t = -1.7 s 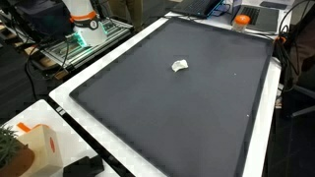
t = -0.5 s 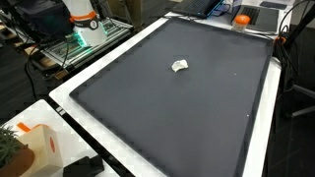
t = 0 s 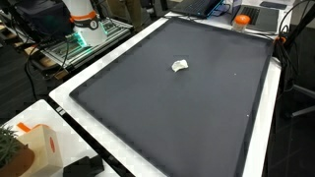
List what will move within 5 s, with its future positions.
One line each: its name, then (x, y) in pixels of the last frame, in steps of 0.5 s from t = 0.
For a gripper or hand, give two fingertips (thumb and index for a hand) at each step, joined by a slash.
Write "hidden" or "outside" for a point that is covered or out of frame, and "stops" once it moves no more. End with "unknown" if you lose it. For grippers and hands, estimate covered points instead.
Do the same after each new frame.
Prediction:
white dough lump: (180, 65) (180, 65) (180, 65) (180, 65) (180, 65) (180, 65) (181, 66) (184, 66) (182, 63) (180, 57) (179, 57)
gripper: (155, 20)/(165, 11) (157, 22)/(167, 13) (167, 36)/(174, 26) (168, 46)/(175, 38) (175, 54)/(182, 46) (180, 65)/(186, 56) (173, 70)/(179, 62) (180, 69)/(183, 64) (178, 66)/(179, 64) (177, 58)/(179, 54) (174, 57)/(178, 49)

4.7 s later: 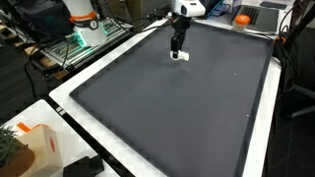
white dough lump: (180, 56) (179, 58) (179, 60) (178, 61) (180, 63) stops
gripper: (176, 58)/(179, 52) (172, 58)/(177, 48) (178, 64)/(181, 54) (177, 63)/(182, 52) (177, 43)/(183, 32) (170, 27)/(177, 18) (162, 23)/(171, 15) (165, 29)/(175, 20) (171, 28)/(181, 19) (170, 31)/(181, 21) (172, 36)/(181, 26)

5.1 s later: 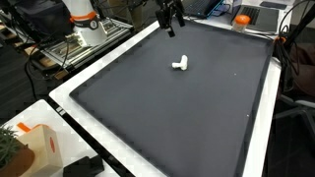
gripper: (174, 36)/(183, 27) (176, 34)/(186, 25) (178, 31)/(188, 23) (184, 31)/(194, 22) (186, 38)/(195, 30) (188, 49)/(198, 40) (190, 55)/(200, 47) (193, 56)/(203, 48) (192, 58)/(202, 50) (193, 60)/(202, 52) (194, 61)/(203, 54)

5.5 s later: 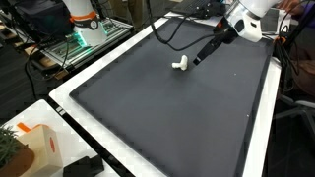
human hand: (285, 11)/(277, 7) (280, 18)/(275, 14) (279, 19)/(271, 15) (278, 20)/(269, 16) (278, 21)/(268, 16) (278, 22)/(269, 17) stops
gripper: (195, 64)/(204, 56) (196, 67)/(204, 60) (199, 69)/(207, 61) (199, 61)/(207, 54) (194, 57)/(202, 51) (189, 61)/(197, 55) (190, 64)/(197, 57) (194, 60)/(202, 53) (201, 49)/(212, 40) (187, 32)/(200, 22) (180, 27)/(193, 17)

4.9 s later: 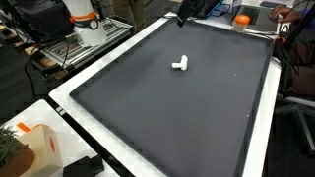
gripper: (180, 26)/(193, 16) (172, 29)/(186, 20) (172, 27)/(189, 15) (154, 28)/(167, 16) (143, 17)/(160, 4) (146, 16)/(163, 4) (176, 30)/(184, 16) (171, 50)/(181, 42) (170, 46)/(180, 41) (172, 43)/(181, 38) (176, 43)/(185, 40)

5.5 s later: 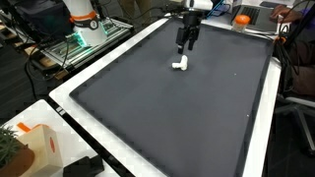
gripper: (181, 54)/(190, 50) (181, 63)/(189, 61) (182, 66)/(185, 65) (181, 65)/(184, 64) (181, 65)/(183, 64) (181, 57)/(189, 54) (178, 40)/(189, 37) (174, 35)/(185, 30) (171, 29)/(183, 26) (167, 33)/(179, 29) (170, 36)/(180, 27)

